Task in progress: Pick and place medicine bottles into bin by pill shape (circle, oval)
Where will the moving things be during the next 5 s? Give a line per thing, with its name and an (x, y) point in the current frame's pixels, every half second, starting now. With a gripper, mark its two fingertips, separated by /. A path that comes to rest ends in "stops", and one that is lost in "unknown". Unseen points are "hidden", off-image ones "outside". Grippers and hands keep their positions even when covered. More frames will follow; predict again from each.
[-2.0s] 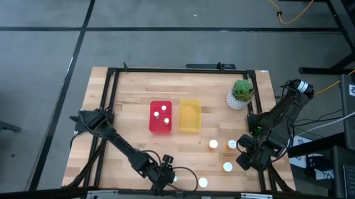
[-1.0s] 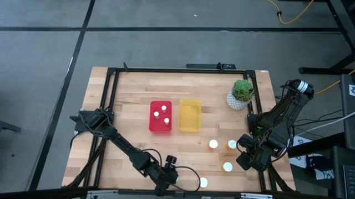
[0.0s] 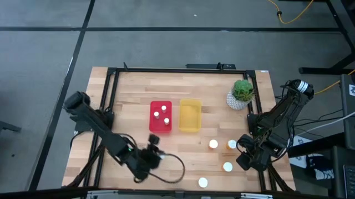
small white-capped bottle: (161, 156) (154, 126) (158, 119) (160, 121) (160, 122) (160, 122) hidden hidden hidden hidden hidden
robot's left gripper: (164, 153)/(163, 158) (157, 124)/(156, 129) (160, 117)/(160, 121) (161, 120)/(162, 123) (162, 120)/(162, 123) (162, 118)/(162, 124) (165, 116)/(165, 122) (167, 121)/(167, 127) (167, 126)/(166, 132) stops
robot's right gripper: (242, 159)/(245, 155) (242, 159)/(245, 155) (242, 159)/(245, 155) (242, 158)/(245, 155) (242, 158)/(245, 155) (242, 158)/(245, 155) (243, 159)/(246, 155) (248, 166)/(252, 163) (254, 176)/(258, 174) stops

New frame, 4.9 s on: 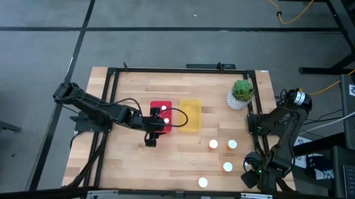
robot's right gripper: (253, 178)/(257, 175) (248, 173)/(254, 169) (247, 170)/(253, 166) (244, 165)/(249, 161) (242, 164)/(248, 160) (244, 164)/(247, 161) (245, 162)/(249, 159) (229, 154)/(232, 150) (193, 152)/(194, 148) (187, 146)/(188, 142) (186, 142)/(187, 138)

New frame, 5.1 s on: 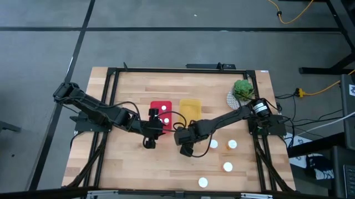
robot's right gripper: (186, 143)/(187, 138) (183, 143)/(185, 137) (203, 137)/(205, 131) (220, 164)/(223, 158) (233, 179)/(237, 173) (230, 179)/(238, 172) (229, 175)/(237, 170) (222, 169)/(229, 163) (222, 166)/(229, 161) (218, 166)/(225, 160) (217, 164)/(223, 159)

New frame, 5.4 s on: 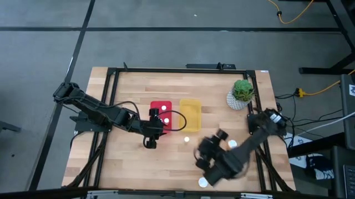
robot's left gripper: (167, 126)/(167, 132) (166, 130)/(165, 137) (164, 134)/(163, 141) (164, 134)/(163, 141) (164, 134)/(163, 141) (170, 135)/(169, 142) (182, 134)/(182, 140) (183, 137)/(181, 144) (186, 136)/(185, 144) (188, 136)/(187, 144) (189, 136)/(188, 144)
robot's right gripper: (200, 144)/(205, 137) (193, 117)/(197, 111) (186, 111)/(189, 106) (184, 113)/(188, 106) (188, 113)/(193, 105) (209, 124)/(214, 116) (225, 136)/(230, 127) stops

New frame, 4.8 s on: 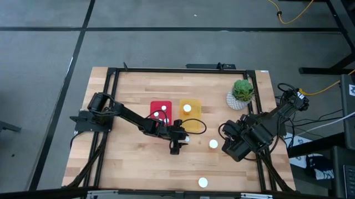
small white-capped bottle: (186, 140) (186, 139) (181, 135) (166, 125) (165, 121) (164, 117) (164, 114) (164, 114) (164, 115) (164, 116) (164, 118)
robot's left gripper: (189, 136)/(188, 144) (189, 136)/(189, 140) (186, 136)/(185, 139) (166, 120)/(166, 124) (163, 110)/(163, 114) (164, 111)/(165, 115) (166, 113)/(166, 116) (166, 112)/(166, 116) (165, 113)/(166, 116) (165, 112)/(166, 117) (168, 109)/(169, 115)

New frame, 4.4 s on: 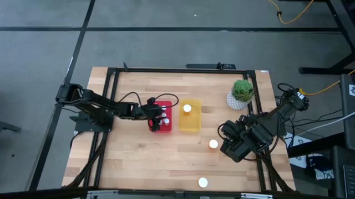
robot's left gripper: (165, 112)/(166, 117) (168, 110)/(169, 115) (156, 109)/(157, 115) (148, 109)/(148, 115) (144, 107)/(145, 113) (142, 103)/(144, 109) stops
robot's right gripper: (224, 138)/(230, 129) (224, 139)/(230, 130) (224, 139)/(230, 130) (223, 139)/(229, 130) (223, 139)/(228, 131) (223, 139)/(228, 131) (221, 140)/(227, 131) (231, 162)/(239, 156) (228, 164)/(238, 161) (234, 169)/(244, 166) (239, 162)/(250, 160)

